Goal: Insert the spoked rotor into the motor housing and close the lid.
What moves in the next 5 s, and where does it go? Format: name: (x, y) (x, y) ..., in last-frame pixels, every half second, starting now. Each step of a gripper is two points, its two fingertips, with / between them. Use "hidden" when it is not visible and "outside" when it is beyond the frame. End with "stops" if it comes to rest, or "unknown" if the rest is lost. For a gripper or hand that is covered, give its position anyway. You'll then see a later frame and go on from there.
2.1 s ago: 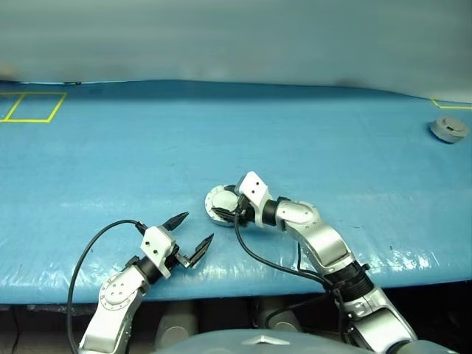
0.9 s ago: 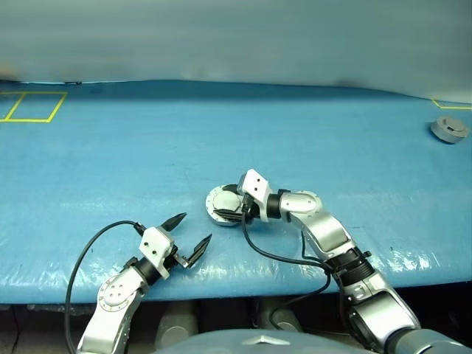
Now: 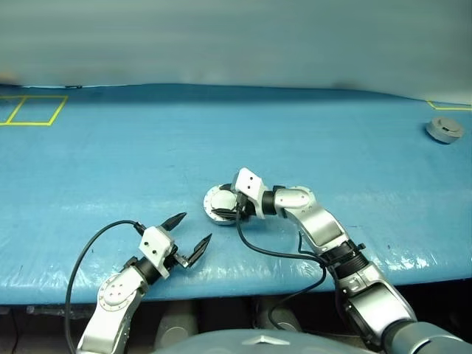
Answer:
left gripper: (187, 212)/(212, 234) (187, 212)/(212, 233) (187, 211)/(212, 232) (164, 187)/(186, 192) (186, 184)/(196, 185) (202, 194)/(209, 194) (208, 195)/(214, 195) (210, 195)/(216, 195) stops
right gripper: (211, 210)/(219, 188) (215, 211)/(221, 187) (215, 212)/(220, 188) (215, 211)/(221, 188) (214, 212)/(221, 188) (214, 212)/(221, 188) (215, 212)/(223, 188) (222, 215)/(234, 190) (251, 188)/(271, 178) (236, 199)/(240, 206) (238, 203)/(242, 210)

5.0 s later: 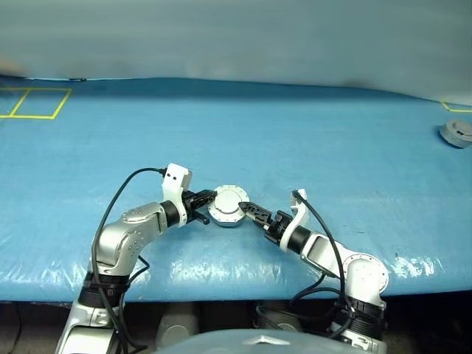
round silver lid: (229, 203) (222, 201) (225, 201) (226, 201) (221, 190) (217, 179) (209, 172) (200, 179) (191, 187) (176, 168) (178, 142)
round grey motor housing: (229, 207) (222, 205) (225, 206) (226, 206) (221, 194) (217, 183) (209, 176) (200, 183) (191, 190) (177, 171) (179, 146)
left gripper: (212, 192)/(218, 192) (206, 192)/(211, 192) (207, 192)/(214, 192) (208, 192)/(215, 192) (200, 188)/(205, 186) (191, 185)/(196, 180) (182, 182)/(186, 174) (186, 186)/(190, 175) (190, 190)/(194, 176) (179, 169)/(182, 157) (180, 145)/(184, 134)
right gripper: (238, 203)/(242, 210) (232, 211)/(236, 218) (226, 211)/(230, 220) (228, 209)/(232, 219) (225, 200)/(229, 209) (222, 190)/(226, 200) (214, 184)/(219, 193) (207, 191)/(213, 201) (200, 198)/(206, 208) (216, 198)/(234, 197) (226, 205)/(251, 195)

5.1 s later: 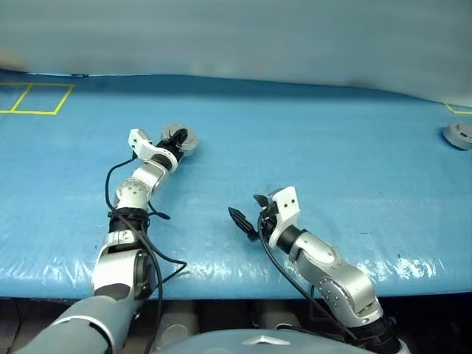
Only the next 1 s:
round silver lid: (180, 137) (183, 140) (173, 146)
round grey motor housing: (180, 141) (183, 144) (173, 150)
left gripper: (181, 140)/(185, 129) (184, 142)/(189, 133) (176, 148)/(181, 138)
right gripper: (228, 207)/(253, 195) (226, 210)/(251, 198) (220, 212)/(244, 198)

